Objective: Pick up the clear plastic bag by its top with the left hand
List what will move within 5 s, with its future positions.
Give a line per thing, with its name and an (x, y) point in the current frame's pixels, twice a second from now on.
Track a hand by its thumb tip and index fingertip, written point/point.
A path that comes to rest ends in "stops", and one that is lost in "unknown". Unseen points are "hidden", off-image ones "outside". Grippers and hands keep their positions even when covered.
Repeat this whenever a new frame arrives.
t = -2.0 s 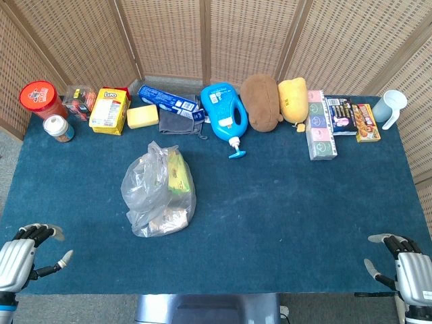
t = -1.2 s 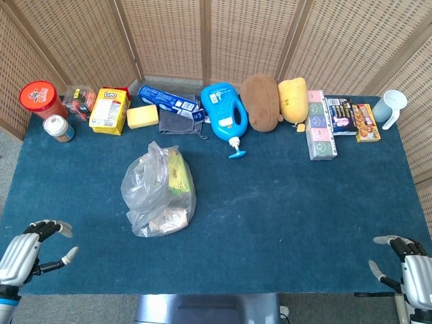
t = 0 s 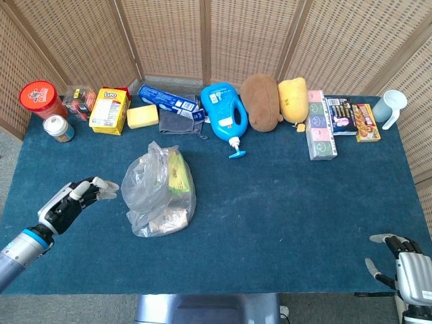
left robot hand: (88, 183)/(108, 186) (86, 159)/(119, 159) (91, 153)/(126, 154) (104, 150)/(137, 153) (115, 150)/(145, 152) (129, 150)/(158, 153) (135, 148)/(162, 152) (143, 137)/(169, 143) (144, 131)/(171, 136) (151, 137)/(177, 142) (152, 141)/(179, 147)
right robot hand: (367, 259)/(370, 238) (367, 259)/(371, 238) (367, 259)/(371, 238) (367, 260)/(372, 239) (369, 261)/(373, 240) (372, 262)/(376, 241) (373, 264)/(378, 243) (376, 267)/(381, 245) stops

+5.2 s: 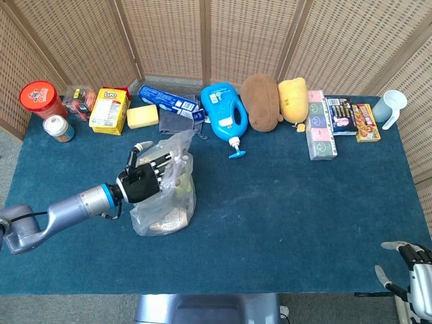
clear plastic bag with groceries: (164, 186) (165, 187) (166, 186) (169, 186) (177, 185) (169, 187) (164, 187) stops
left robot hand: (153, 143)/(180, 150) (152, 144)/(181, 150) (155, 142)/(184, 148) (167, 145)/(194, 151) (189, 145)/(214, 154) (166, 148)/(191, 156) (141, 150)/(166, 157) (124, 153)/(146, 157) (148, 134)/(173, 134) (141, 129)/(152, 134) (138, 127)/(142, 126)

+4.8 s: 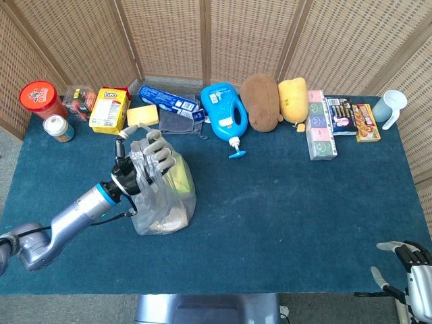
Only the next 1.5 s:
clear plastic bag with groceries: (163, 189) (161, 187) (162, 182) (174, 166)
left robot hand: (137, 126)/(140, 124) (140, 127)/(144, 128) (155, 124)/(157, 122) (170, 98)/(172, 95)

